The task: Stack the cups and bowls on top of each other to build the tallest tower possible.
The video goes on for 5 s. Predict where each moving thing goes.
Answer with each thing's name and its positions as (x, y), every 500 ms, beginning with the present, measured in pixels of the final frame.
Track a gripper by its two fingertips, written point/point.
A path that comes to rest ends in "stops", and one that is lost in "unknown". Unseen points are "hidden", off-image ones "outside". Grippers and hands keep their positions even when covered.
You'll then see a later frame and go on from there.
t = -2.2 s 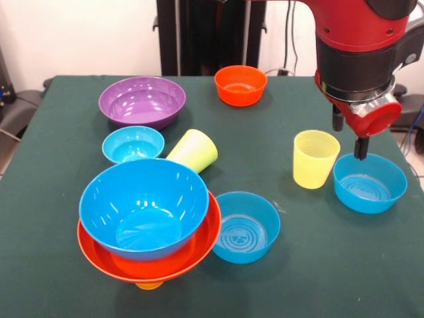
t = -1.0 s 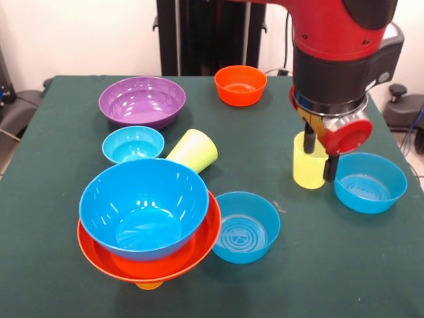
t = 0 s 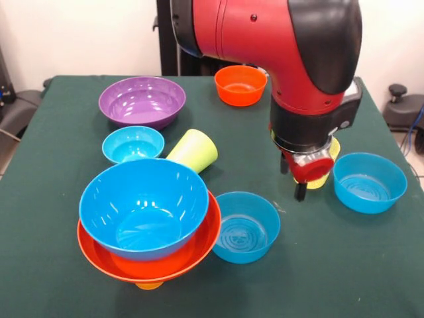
gripper: (296, 198)/(285, 178) (304, 167)/(293, 147) (332, 130)/(318, 110) (358, 118)/(342, 99) (351, 122)/(336, 102) (340, 140)/(327, 120) (319, 183)/(306, 164) (310, 195)/(299, 176) (317, 185)/(306, 166) (339, 148)/(326, 129) (350, 136)/(336, 118)

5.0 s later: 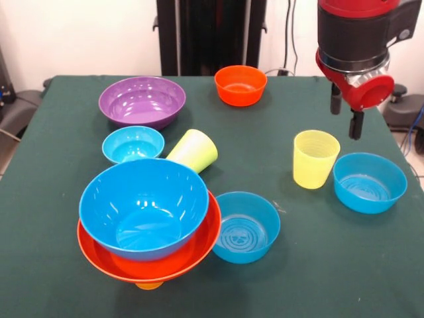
yellow plastic cup: (315, 159) (315, 159) (315, 159) (315, 159) (315, 159) (315, 157) (317, 153) (310, 156) (288, 173) (285, 191) (286, 200)
gripper: (350, 136)/(336, 118) (354, 133)/(342, 115) (348, 133)/(337, 114) (339, 153)/(327, 135) (333, 186)/(320, 169) (321, 194)/(310, 177) (323, 181)/(312, 164) (347, 147)/(334, 129) (365, 134)/(350, 116) (361, 139)/(346, 121) (352, 145)/(338, 126)

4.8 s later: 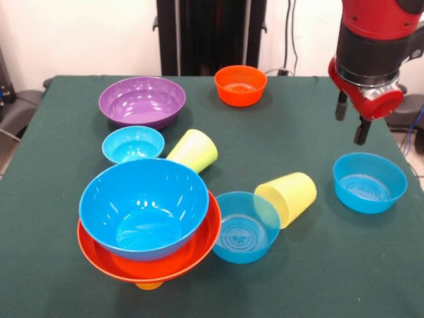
yellow plastic cup: (286, 199) (286, 200) (285, 199) (282, 197) (279, 198) (274, 198) (271, 198) stops
gripper: (355, 142)/(341, 124) (345, 150)/(332, 132) (325, 171)/(313, 151) (310, 190)/(299, 170) (304, 195)/(293, 175) (296, 197)/(286, 177) (291, 197)/(281, 177) (291, 197)/(282, 178) (308, 194)/(298, 174) (333, 187)/(322, 168) (347, 186)/(335, 167)

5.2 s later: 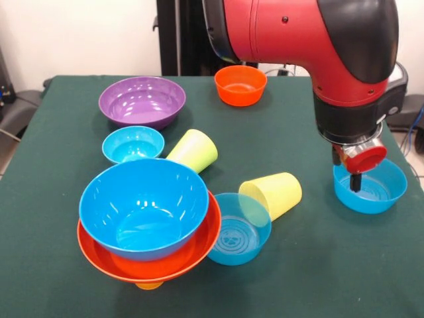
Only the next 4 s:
gripper: (351, 188)/(338, 169) (347, 190)/(334, 170) (306, 194)/(292, 175) (272, 203)/(257, 182) (250, 223)/(231, 203) (252, 217)/(218, 208) (236, 156)/(196, 158) (308, 123)/(264, 130) (348, 104)/(306, 113)

